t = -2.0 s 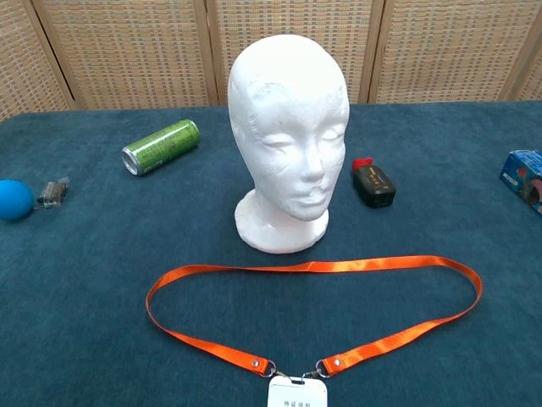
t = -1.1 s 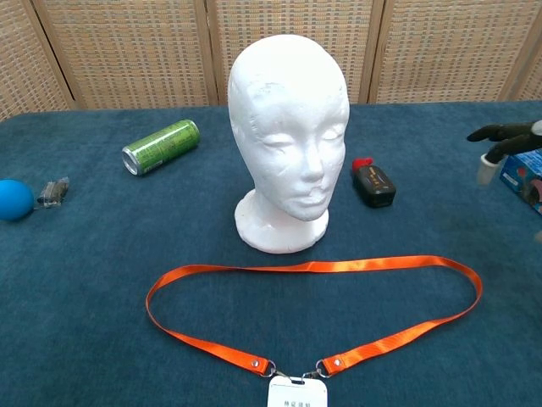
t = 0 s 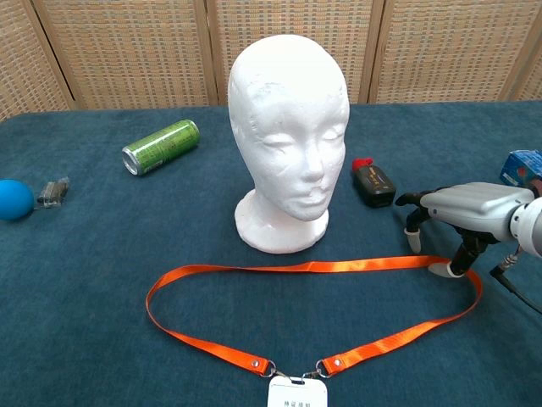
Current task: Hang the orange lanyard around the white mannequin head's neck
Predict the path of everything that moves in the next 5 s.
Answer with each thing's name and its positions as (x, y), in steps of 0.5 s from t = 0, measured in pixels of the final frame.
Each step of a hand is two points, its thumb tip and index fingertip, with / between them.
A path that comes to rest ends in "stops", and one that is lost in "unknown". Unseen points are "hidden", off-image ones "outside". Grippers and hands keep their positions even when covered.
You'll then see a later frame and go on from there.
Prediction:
left robot hand: outside outside outside outside outside outside (100, 235)/(123, 199) (148, 242)/(165, 213) (181, 269)/(195, 236) (199, 277)/(209, 246) (203, 277)/(207, 253)
right robot hand: (430, 268)/(417, 251) (429, 260)/(422, 256) (433, 265)/(424, 259) (427, 263)/(420, 258) (428, 259)/(421, 254) (437, 246)/(429, 240) (442, 248)/(434, 242) (442, 244)/(434, 239) (439, 248)/(431, 243) (437, 254)/(428, 248) (437, 254)/(428, 249)

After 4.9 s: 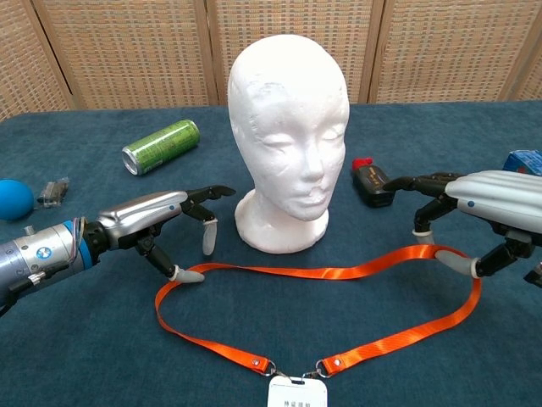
orange lanyard with badge: (317, 321) (318, 321) (320, 321) (321, 321) (318, 317) (310, 288) (296, 216) (283, 134) (286, 127) (292, 170) (290, 246)
left robot hand: (202, 278)/(207, 253) (205, 274)/(207, 256) (204, 257)/(205, 250) (205, 253)/(205, 249) (195, 237)/(196, 232) (186, 183)/(185, 177) (174, 92)/(170, 85) (164, 12)/(159, 4) (164, 26)/(167, 14) (157, 60)/(174, 19) (96, 79)/(105, 0)
right robot hand: (437, 254)/(429, 248) (435, 256)/(426, 250) (435, 256)/(425, 250) (435, 255)/(426, 249) (436, 249)/(425, 244) (435, 191)/(424, 186) (437, 90)/(425, 86) (441, 0)/(427, 0) (439, 1)/(425, 0) (445, 13)/(430, 0) (456, 30)/(436, 0)

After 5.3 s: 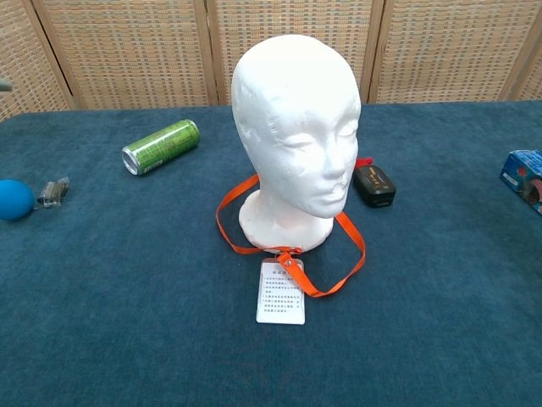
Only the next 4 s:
orange lanyard with badge: (290, 253) (290, 253) (290, 253) (290, 253) (290, 253) (292, 271) (300, 293) (302, 297) (302, 297)
right robot hand: outside outside (499, 254)/(442, 221) (401, 303)/(334, 284) (346, 318)/(291, 304) (352, 345)/(295, 333) (366, 351)/(313, 345) (499, 223)/(439, 216) outside

